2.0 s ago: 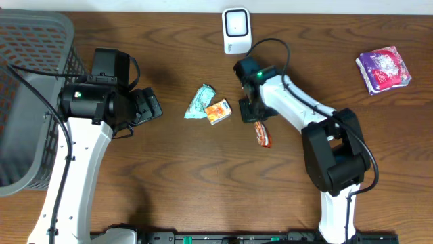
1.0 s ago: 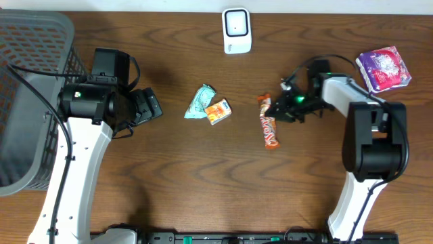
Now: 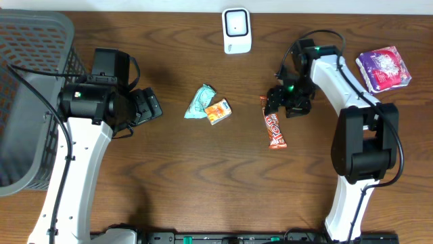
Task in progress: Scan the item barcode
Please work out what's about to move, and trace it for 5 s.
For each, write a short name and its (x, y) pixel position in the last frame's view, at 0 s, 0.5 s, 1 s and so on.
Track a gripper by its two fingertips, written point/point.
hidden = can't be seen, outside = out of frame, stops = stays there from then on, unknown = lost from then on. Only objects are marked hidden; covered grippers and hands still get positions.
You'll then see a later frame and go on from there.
red-orange candy bar: (273, 122) (273, 122) (271, 120) (269, 118) (260, 81) (251, 43) (245, 18) (237, 8) (234, 7) (237, 9) (283, 18)
robot's right gripper: (266, 114)/(286, 116) (267, 117)/(282, 118) (268, 126)/(273, 125) (269, 125)/(269, 125) (261, 94)/(261, 94) (248, 43)/(248, 43) (244, 19)/(244, 19) outside (234, 1)/(234, 1) (240, 15)/(240, 15) (277, 16)/(277, 16)

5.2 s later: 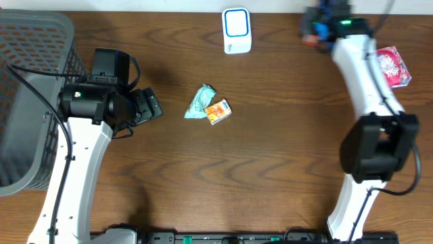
red-orange candy bar: (312, 24) (359, 62) (353, 72) (353, 72) hidden hidden (353, 72) stops
robot's right gripper: (325, 22)/(325, 22) (358, 64)/(377, 62) (341, 62)/(372, 59) (282, 41)/(315, 30) (249, 67)/(278, 52) (233, 79)/(262, 64) (224, 83)/(253, 69) (220, 86)/(249, 74) (220, 91)/(250, 83) (218, 110)/(243, 112) (218, 114)/(235, 122)

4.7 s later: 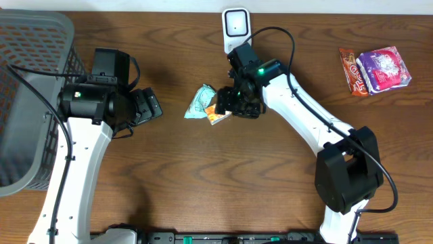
robot's right gripper: (217, 112)/(236, 115) (217, 114)/(232, 123) (218, 117)/(229, 126) (219, 119)/(227, 126) (219, 118)/(226, 125) (218, 111)/(226, 120) (219, 107)/(229, 117) (219, 107)/(232, 115) (219, 103)/(230, 109) (220, 103)/(230, 109) (222, 107)/(222, 107)

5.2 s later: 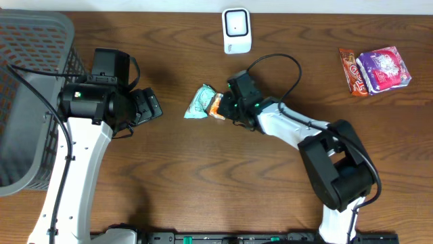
small orange packet: (220, 106) (229, 102) (231, 105) (239, 96) (252, 58) hidden hidden hidden hidden hidden (354, 79)
robot's right gripper: (224, 108)/(224, 108) (232, 102)/(232, 102) (233, 104)/(233, 104) (238, 100)/(238, 100) (258, 52)/(258, 52) (256, 17)/(256, 17) (256, 9)/(256, 9) (249, 15)/(249, 15) (266, 31)/(266, 31) (355, 52)/(355, 52) (361, 75)/(375, 73)

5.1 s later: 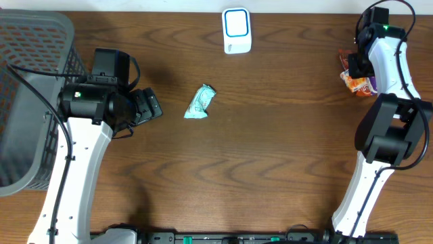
small orange packet: (354, 79) (345, 83) stops
teal packet: (200, 102) (200, 102) (200, 102) (200, 102) (200, 102) (200, 102) (199, 104) (205, 108) (244, 108) (260, 96) hidden
robot's right gripper: (362, 74)/(376, 73) (335, 46)/(371, 43) (240, 64)/(264, 58) (204, 82)/(233, 79) (201, 90)/(228, 94) (192, 94)/(215, 101) (197, 107)/(198, 107) (199, 119)/(199, 119) (252, 105)/(252, 105) (264, 109)/(268, 108) (228, 126)/(249, 117)

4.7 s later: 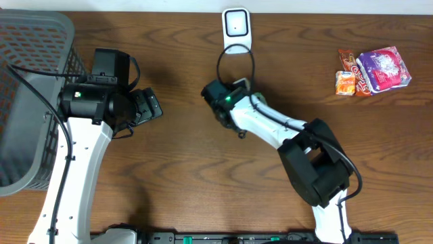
teal packet: (254, 105) hidden (256, 113) (255, 113) (251, 117) (250, 120) (250, 118) (249, 118) (245, 100) (238, 42) (235, 18)
robot's right gripper: (248, 117)/(261, 111) (224, 114)/(249, 105) (260, 98)/(276, 93) (269, 101)/(269, 101) (247, 117)/(247, 117) (248, 114)/(250, 114) (242, 109)/(267, 102) (245, 123)/(263, 118) (246, 104)/(248, 104) (239, 29)/(241, 29) (241, 26)/(243, 26)

